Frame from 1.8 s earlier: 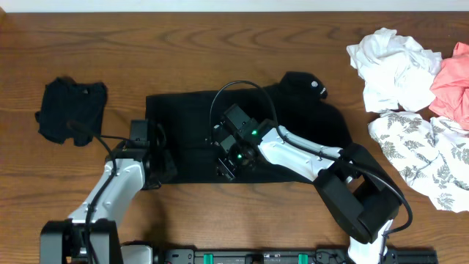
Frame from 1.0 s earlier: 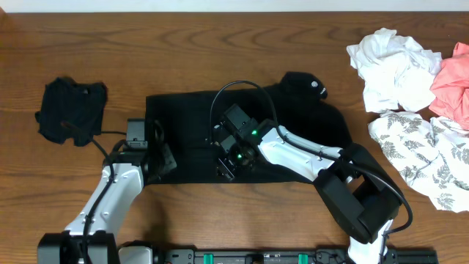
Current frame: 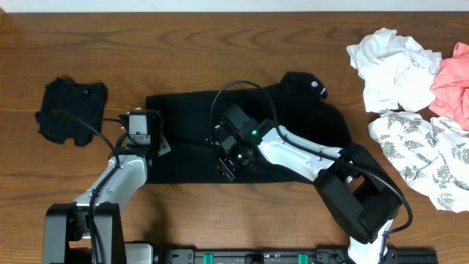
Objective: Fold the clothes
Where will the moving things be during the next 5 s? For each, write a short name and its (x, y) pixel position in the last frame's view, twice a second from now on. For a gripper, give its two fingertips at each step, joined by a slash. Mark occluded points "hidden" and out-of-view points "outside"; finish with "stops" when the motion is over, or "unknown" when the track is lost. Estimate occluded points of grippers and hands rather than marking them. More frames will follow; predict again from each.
robot's left gripper: (147, 143)/(150, 142) (145, 140)/(150, 138) (158, 150)/(163, 149) (158, 148)/(165, 146) (142, 92)/(166, 87) (151, 100)/(171, 94) (147, 88)/(166, 82) (148, 97)/(167, 91) (149, 98)/(164, 93) (156, 97)/(158, 97) (156, 98)/(157, 97)
robot's right gripper: (217, 174)/(227, 166) (221, 161)/(232, 154) (229, 148)/(243, 141) (242, 130)/(259, 123) (307, 69)/(332, 70) (309, 78)/(332, 78) (306, 82)/(328, 83) (306, 82)/(328, 83) (308, 82)/(327, 83) (311, 90)/(320, 90) (316, 88)/(316, 88)

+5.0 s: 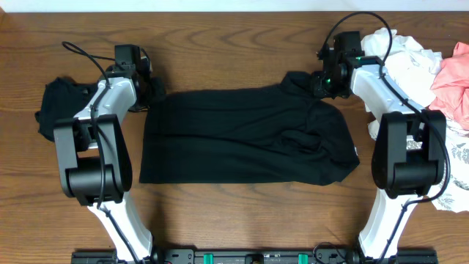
black shirt with white logo: (249, 135) (250, 137) (250, 141) (250, 145) (251, 148) stops
robot's left gripper: (156, 98)/(157, 97) (154, 106)/(155, 105) (155, 116)/(156, 116) (152, 116)/(153, 116) (147, 131)/(159, 127) (146, 131)/(160, 126) (150, 138)/(163, 133) stops
robot's right gripper: (316, 88)/(316, 88) (325, 82)/(325, 82) (326, 102)/(326, 102) (332, 110)/(332, 110) (338, 121)/(338, 121) (337, 122)/(339, 122) (331, 115)/(337, 115) (302, 127)/(307, 126) (304, 136)/(304, 136) (295, 124)/(295, 124) (306, 144)/(310, 143)

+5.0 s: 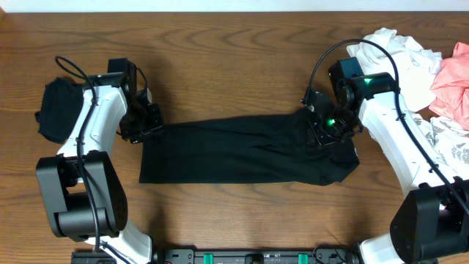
robot's left gripper: (150, 139)/(165, 134) (150, 138)/(165, 133) (150, 135)/(164, 130) (153, 137)/(167, 133) (168, 140)/(182, 136) (176, 141)/(179, 140) (169, 138)/(172, 137) (169, 138)/(172, 137) (169, 138)/(172, 137) (168, 136)/(171, 135) (163, 126)/(167, 125)
robot's right gripper: (306, 144)/(310, 143) (306, 138)/(312, 137) (304, 140)/(309, 138) (303, 137)/(307, 136) (302, 134)/(307, 133) (302, 134)/(307, 133) (301, 133)/(307, 131) (302, 139)/(309, 138) (297, 141)/(298, 140) (298, 142)/(298, 142) (298, 145)/(298, 145)

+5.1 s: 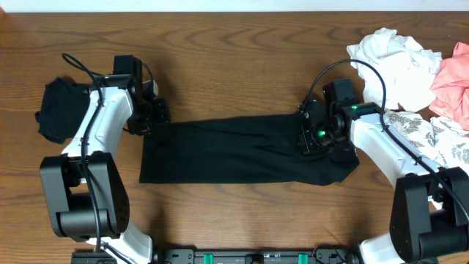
robot's left gripper: (162, 128)/(165, 127) (159, 145)/(164, 143) (171, 146)/(179, 142) (166, 151)/(175, 147) (169, 144)/(170, 144) (158, 138)/(159, 138) (153, 132)/(156, 130) (152, 136)/(158, 133) (150, 130)/(159, 126) (177, 116)/(185, 114) (186, 129)/(195, 127)
robot's right gripper: (298, 145)/(298, 145) (298, 145)/(298, 145) (298, 144)/(298, 144) (298, 144)/(298, 144) (298, 145)/(298, 145) (296, 147)/(296, 147) (302, 144)/(302, 144) (311, 158)/(311, 158) (312, 157)/(319, 157) (302, 127)/(304, 127) (308, 148)/(308, 148)

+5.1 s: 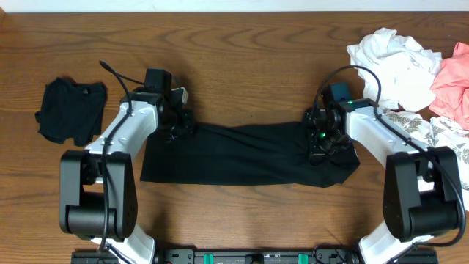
black shirt with white logo: (250, 153) (250, 153) (251, 151) (253, 140) (251, 123) (253, 124) stops
robot's left gripper: (185, 133)/(195, 131) (181, 138)/(193, 136) (177, 139)/(191, 137) (178, 131)/(192, 129) (180, 115)/(194, 114) (176, 120)/(189, 118) (168, 116)/(189, 113) (126, 122)/(151, 113) (143, 130)/(165, 121) (144, 127)/(167, 119) (145, 123)/(167, 113)
robot's right gripper: (311, 154)/(311, 154) (313, 152)/(313, 152) (314, 145)/(315, 145) (308, 127)/(311, 128) (303, 109)/(305, 109) (311, 111)/(313, 111) (314, 107)/(316, 107) (323, 97)/(328, 98) stops

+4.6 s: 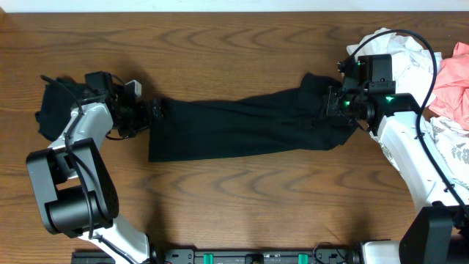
black shirt with white logo: (254, 125) (254, 125) (254, 124) (248, 125) (227, 125) (221, 123) (238, 121) stops
robot's left gripper: (144, 125)/(167, 115) (145, 124)/(167, 114) (154, 128)/(174, 120) (166, 130)/(167, 129) (130, 125)/(131, 124) (139, 119)/(140, 119) (191, 118)/(192, 118) (198, 118)/(201, 118) (201, 115)/(219, 113) (190, 115)/(205, 114) (194, 119)/(209, 118)

